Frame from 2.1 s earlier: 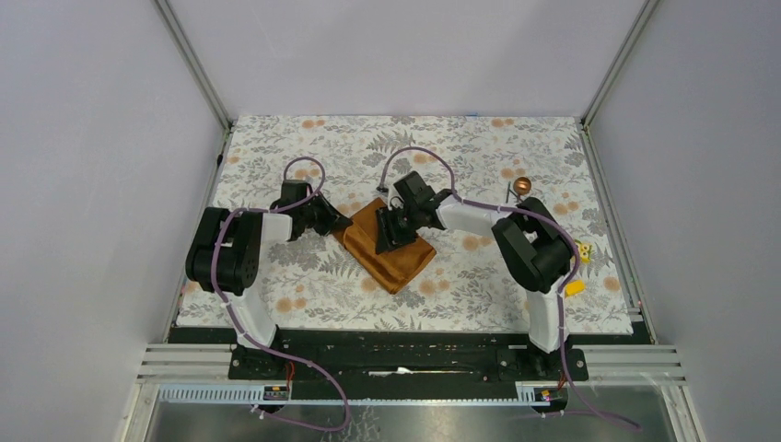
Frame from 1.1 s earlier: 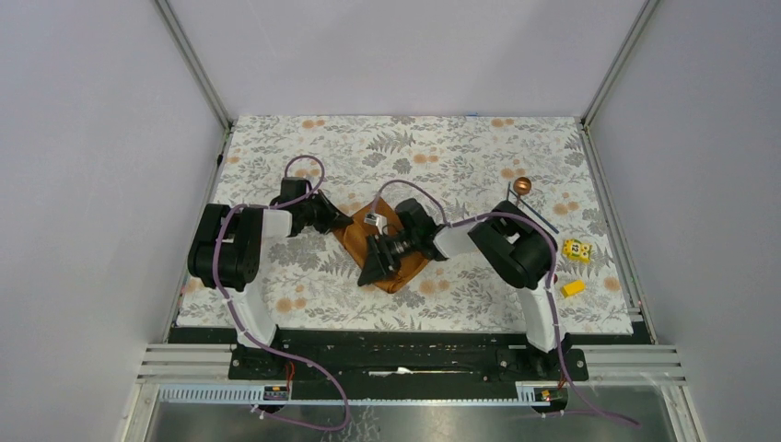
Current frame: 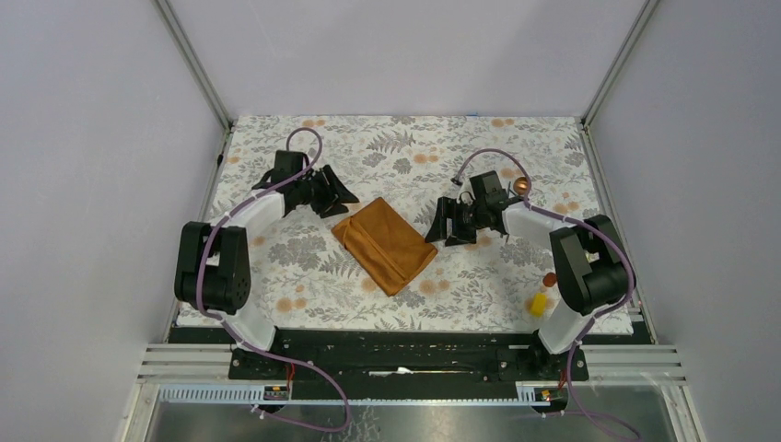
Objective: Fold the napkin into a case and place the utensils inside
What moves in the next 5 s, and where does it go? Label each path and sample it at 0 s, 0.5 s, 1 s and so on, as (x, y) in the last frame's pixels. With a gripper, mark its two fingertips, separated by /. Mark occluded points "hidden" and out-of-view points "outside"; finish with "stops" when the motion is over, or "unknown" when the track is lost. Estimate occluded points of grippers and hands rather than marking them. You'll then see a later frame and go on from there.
robot's left gripper: (348, 209)/(358, 200) (348, 246)/(360, 239) (328, 251)/(335, 245) (361, 223)/(370, 218) (381, 241)/(416, 245) (404, 285)/(422, 292) (400, 292)/(413, 297) (404, 294)/(405, 294) (404, 284)/(404, 284) stops
robot's right gripper: (426, 241)/(444, 243) (427, 246)/(434, 248) (429, 266)/(430, 266) (412, 271)/(425, 273) (457, 241)/(479, 249) (467, 243)/(487, 255) (464, 245)/(484, 256) (458, 245)/(475, 258) (423, 245)/(438, 260) (406, 240)/(419, 257) (404, 239)/(415, 257)

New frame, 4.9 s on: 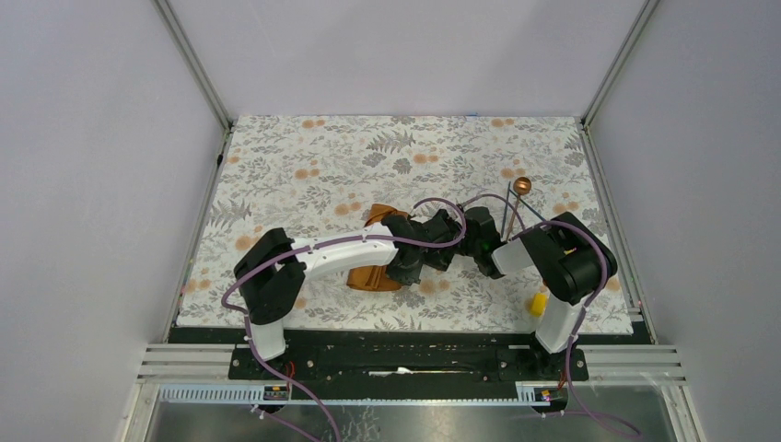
brown napkin: (388, 249) (388, 249) (388, 249) (390, 253) (397, 252) (406, 250) (417, 247) (422, 248) (416, 248) stops
robot's left gripper: (401, 281)/(401, 281) (402, 280)/(402, 280) (403, 281)/(403, 281) (404, 282)/(410, 284) (388, 231)/(400, 228) (384, 238)/(384, 238) (402, 240)/(402, 240) (404, 243)/(405, 243) (382, 224)/(383, 223) (387, 229)/(388, 229) (380, 233)/(381, 232)
robot's right gripper: (405, 240)/(416, 257) (405, 240)/(413, 253) (415, 235)/(419, 242) (415, 237)/(415, 237) (418, 237)/(418, 237) (426, 232)/(426, 232) (421, 223)/(421, 223) (416, 222)/(416, 222) (414, 218)/(414, 218) (402, 222)/(402, 222) (397, 229)/(401, 229)

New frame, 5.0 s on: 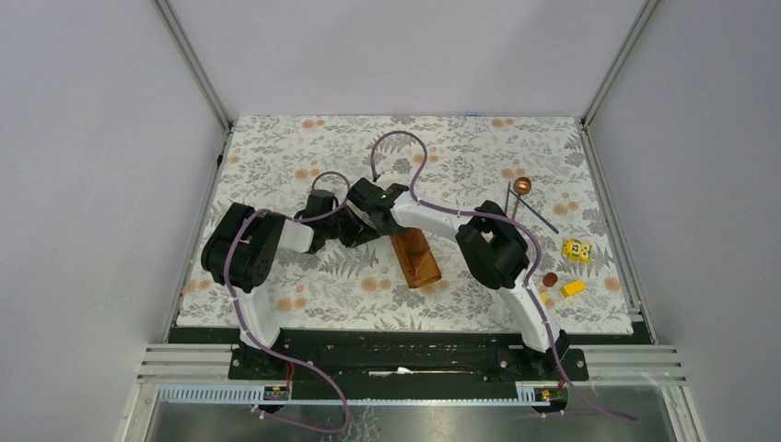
brown napkin: (414, 250) (410, 253) (400, 250) (399, 248) stops
robot's left gripper: (379, 234)/(379, 234) (371, 244)/(371, 243) (344, 251)/(345, 249) (342, 250)/(344, 247) (359, 212)/(371, 206) (369, 221)/(373, 218) (369, 217)/(372, 216) stops
robot's right gripper: (393, 230)/(401, 229) (382, 230)/(392, 228) (376, 224)/(381, 222) (360, 227)/(373, 225) (394, 231)/(407, 232) (394, 256)/(399, 256) (391, 244)/(404, 242) (373, 204)/(387, 202) (371, 209)/(380, 206) (376, 208)/(376, 208) (366, 216)/(366, 216)

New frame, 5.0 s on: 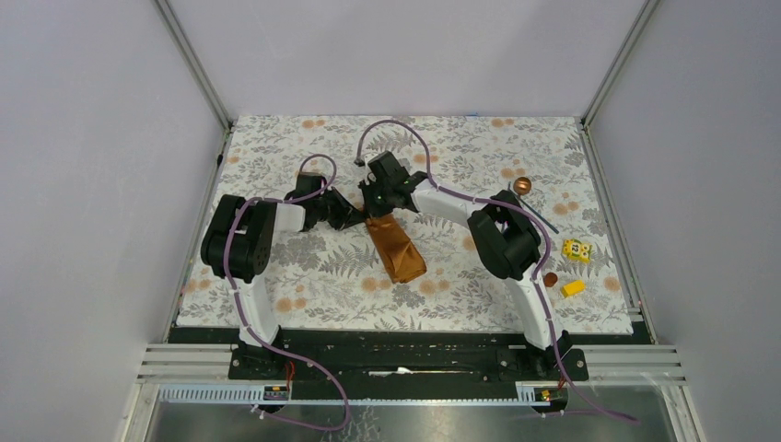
robot's right gripper: (366, 216)/(366, 216) (370, 216)/(370, 216) (366, 221)/(369, 220) (367, 225)/(367, 225) (367, 225)/(367, 225) (373, 225)/(379, 223) (369, 215)/(382, 210) (366, 219)/(377, 213) (368, 217)/(377, 213) (369, 218)/(374, 216) (372, 219)/(372, 219)

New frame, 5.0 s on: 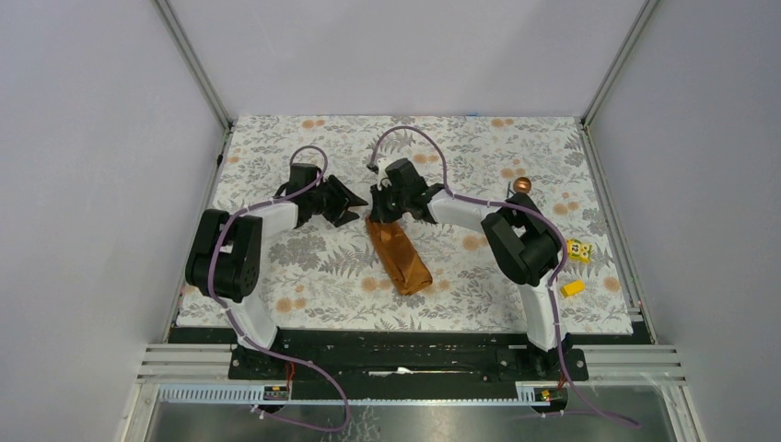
robot's left gripper: (358, 214)/(366, 202) (362, 221)/(370, 216) (375, 223)/(376, 223) (370, 225)/(374, 224) (371, 225)/(379, 224) (373, 225)/(380, 224) (375, 224)/(375, 224) (372, 219)/(372, 219) (374, 221)/(374, 221) stops

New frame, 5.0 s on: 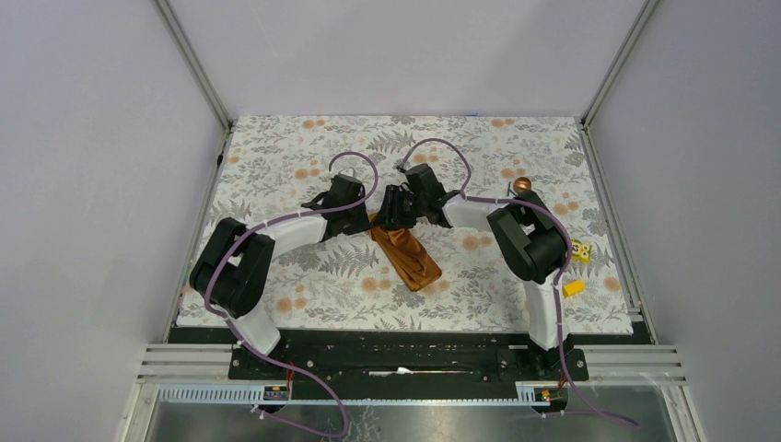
robot's left gripper: (370, 225)/(370, 225) (371, 226)/(371, 226) (371, 228)/(372, 228) (353, 222)/(359, 219) (362, 233)/(364, 232) (362, 234)/(366, 231) (362, 234)/(366, 231) (362, 234)/(366, 231) (363, 234)/(366, 231) (354, 237)/(359, 234) (357, 221)/(358, 220)
robot's right gripper: (374, 224)/(385, 225) (382, 228)/(382, 228) (374, 226)/(374, 226) (375, 222)/(375, 222) (374, 225)/(375, 225) (374, 220)/(380, 219) (372, 225)/(377, 224) (374, 223)/(374, 223) (366, 221)/(366, 221) (364, 226)/(368, 226) (373, 220)/(376, 221)

